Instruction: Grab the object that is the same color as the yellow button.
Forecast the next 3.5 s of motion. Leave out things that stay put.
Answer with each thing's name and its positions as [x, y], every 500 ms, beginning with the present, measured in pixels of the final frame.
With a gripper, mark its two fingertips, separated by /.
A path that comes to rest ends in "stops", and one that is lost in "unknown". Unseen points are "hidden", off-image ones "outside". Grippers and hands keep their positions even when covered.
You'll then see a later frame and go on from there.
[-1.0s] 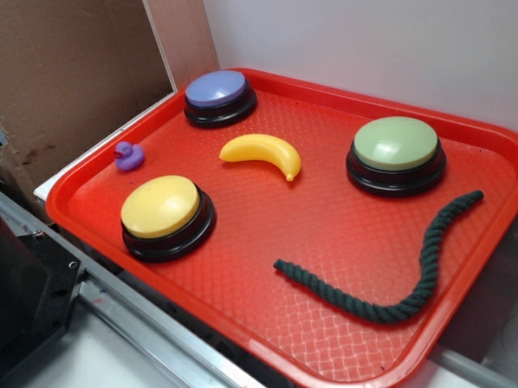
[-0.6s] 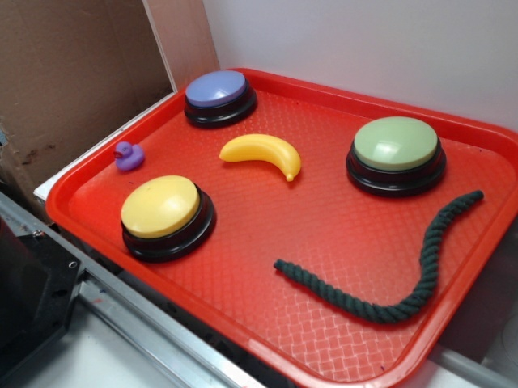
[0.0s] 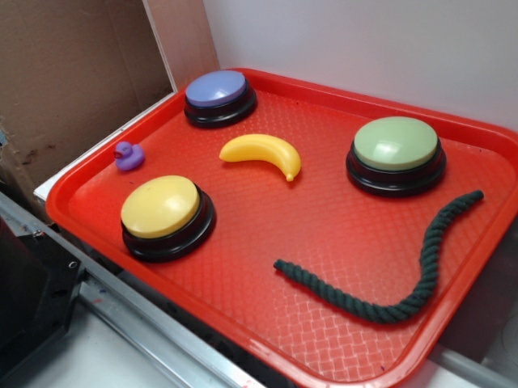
yellow toy banana: [262, 151] [262, 151] [262, 151] [264, 152] [266, 153] [234, 133] [181, 100] [138, 73]
robot's right gripper: outside outside/[194, 7] [256, 44]/[225, 74] [268, 124]/[238, 154] [269, 142]/[243, 174] [268, 152]/[253, 176] [224, 138]/[219, 157] [101, 60]/[116, 73]

